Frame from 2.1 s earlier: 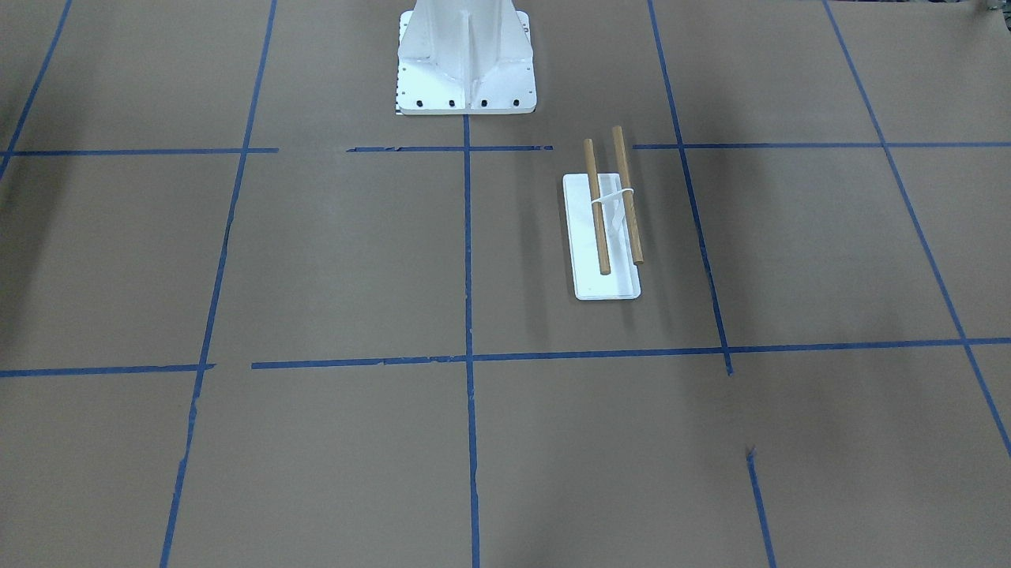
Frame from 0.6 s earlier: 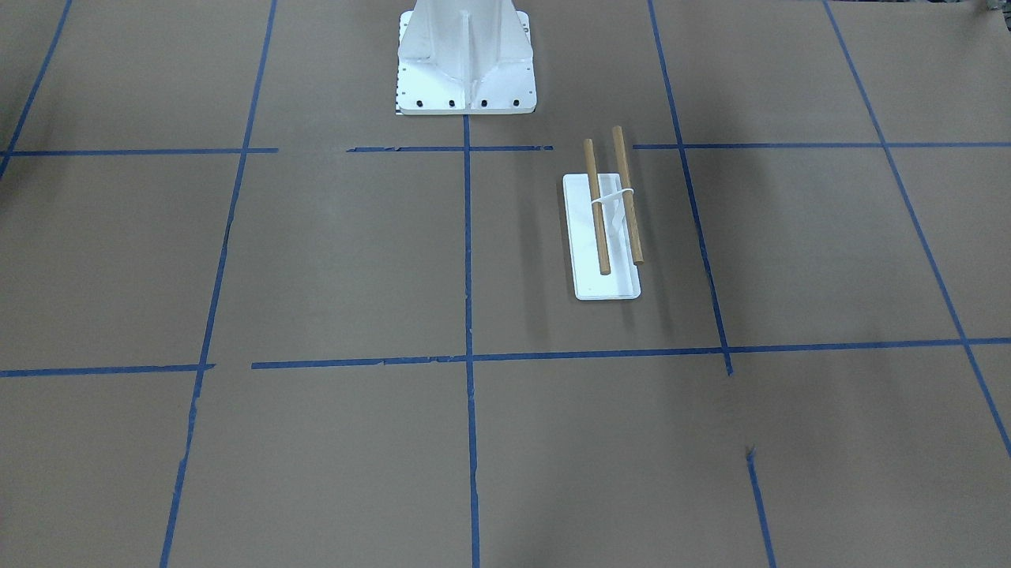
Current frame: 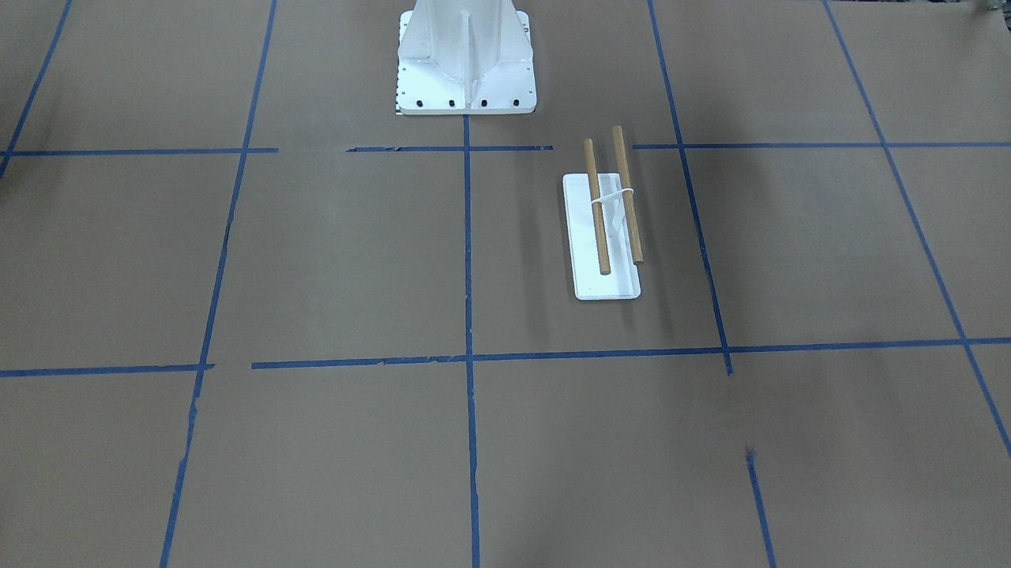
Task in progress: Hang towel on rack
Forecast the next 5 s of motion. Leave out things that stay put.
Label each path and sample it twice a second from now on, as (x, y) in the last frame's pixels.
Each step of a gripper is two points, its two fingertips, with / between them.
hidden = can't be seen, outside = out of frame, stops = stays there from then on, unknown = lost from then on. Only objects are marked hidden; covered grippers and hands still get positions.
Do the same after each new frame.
purple towel: hidden hidden hidden hidden hidden hidden hidden hidden hidden (262, 325) (324, 288)
robot's left gripper: outside outside outside outside outside outside outside outside (1005, 264)/(942, 258) (828, 276)/(788, 282) (654, 230)/(623, 245)
robot's right gripper: outside outside outside outside outside outside outside outside (4, 323)/(3, 323) (213, 288)/(212, 288) (366, 208)/(365, 208)

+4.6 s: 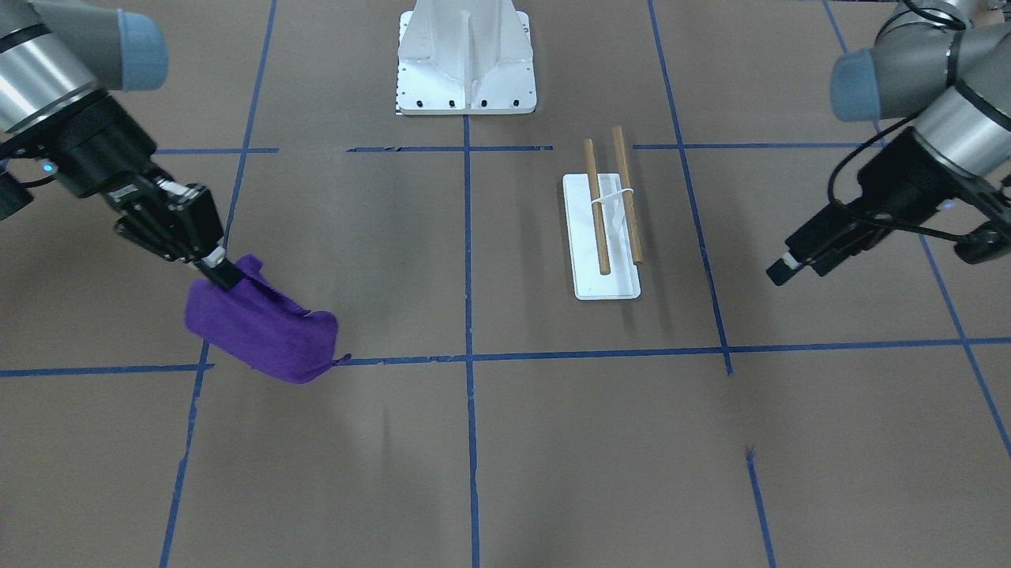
purple towel: (262, 325) (331, 284) (400, 242) (430, 217) (424, 207) (418, 198) (421, 190) (430, 185) (436, 181) (435, 179) (448, 181)
robot's left gripper: (809, 272)/(771, 281) (637, 225)/(607, 241) (528, 193)/(495, 212) (506, 182)/(472, 201) (510, 186)/(476, 205) (524, 195)/(492, 216) (518, 192)/(487, 214) (508, 186)/(477, 208) (499, 181)/(468, 201) (479, 187)/(474, 190) (481, 182)/(480, 182)
robot's right gripper: (231, 282)/(230, 283) (378, 199)/(377, 200) (419, 164)/(419, 164) (420, 147)/(419, 148) (405, 122)/(404, 122) (397, 121)/(396, 122) (408, 117)/(407, 118) (424, 109)/(424, 110) (425, 107)/(425, 108) (425, 103)/(424, 104) (431, 85)/(421, 98)

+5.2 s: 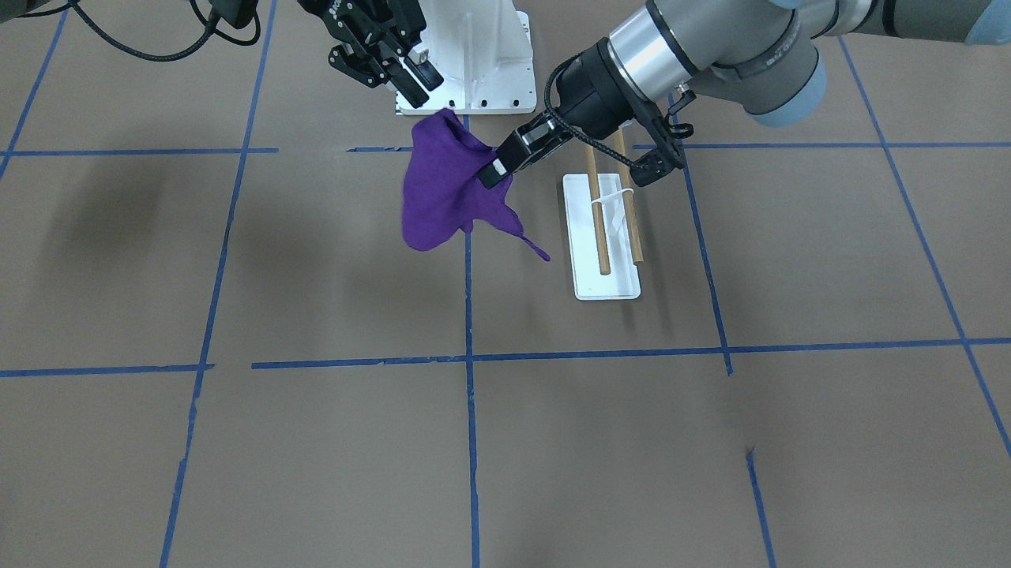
purple towel: (455, 183) (452, 176) (449, 169) (446, 163) (499, 161) (556, 172) (615, 191) (628, 193) (626, 198) (599, 209) (602, 210)
robot's left gripper: (482, 171)/(481, 171) (478, 146)/(477, 146) (464, 122)/(463, 122) (463, 118)/(462, 118) (503, 120)/(502, 120) (588, 127)/(587, 127) (681, 161)/(680, 161) (712, 178)/(711, 178) (727, 182)/(721, 183) (780, 175)/(724, 185) (866, 196)/(794, 198)
robot's right gripper: (426, 59)/(402, 92) (340, 71)/(298, 108) (241, 146)/(179, 160) (141, 157)/(69, 161) (80, 156)/outside (74, 157)/outside (67, 156)/outside (37, 157)/outside (12, 172)/outside outside outside

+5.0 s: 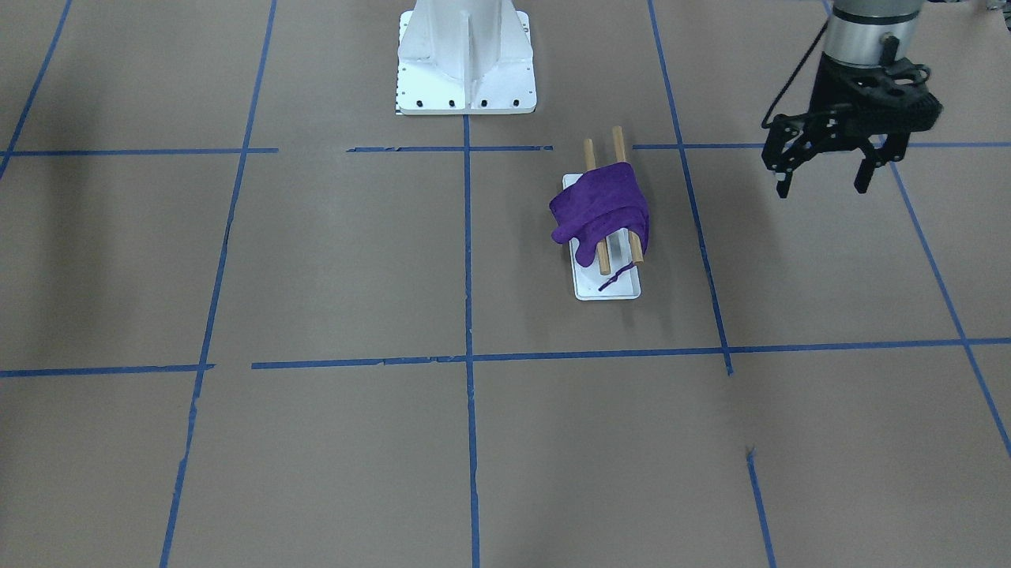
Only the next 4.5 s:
robot's left gripper: (857, 193)/(785, 196) outside/(938, 230) outside outside stops

